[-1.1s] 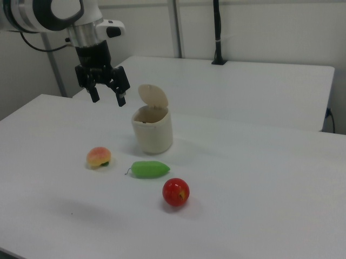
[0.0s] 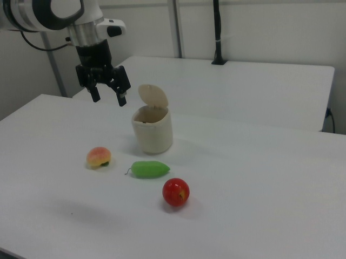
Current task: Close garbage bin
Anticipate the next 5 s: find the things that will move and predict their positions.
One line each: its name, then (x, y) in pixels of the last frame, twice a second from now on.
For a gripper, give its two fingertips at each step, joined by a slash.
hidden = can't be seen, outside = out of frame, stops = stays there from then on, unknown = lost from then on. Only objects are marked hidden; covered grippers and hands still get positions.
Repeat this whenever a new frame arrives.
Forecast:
cream garbage bin lid: (154, 97) (154, 97) (154, 97) (154, 97) (154, 97) (154, 97) (154, 97) (154, 97) (153, 99) (152, 104) (151, 110)
gripper: (123, 104)/(99, 101) (122, 105)/(99, 102) (113, 109)/(108, 109) (113, 111)/(112, 111) (136, 86)/(136, 86) (153, 74)/(153, 74) (159, 76)/(159, 76) (156, 78)/(156, 78) (153, 85)/(153, 85) (148, 102)/(148, 101) (148, 111)/(148, 111)

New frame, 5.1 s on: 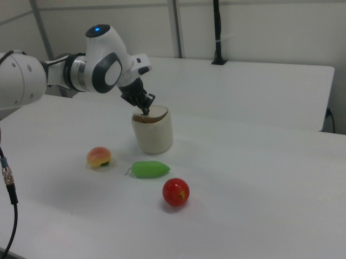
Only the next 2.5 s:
gripper: (148, 112)/(148, 112) (148, 118)/(148, 118) (148, 119)/(148, 119) (140, 108)/(139, 108) (116, 111)/(115, 111) (104, 111)/(103, 111)

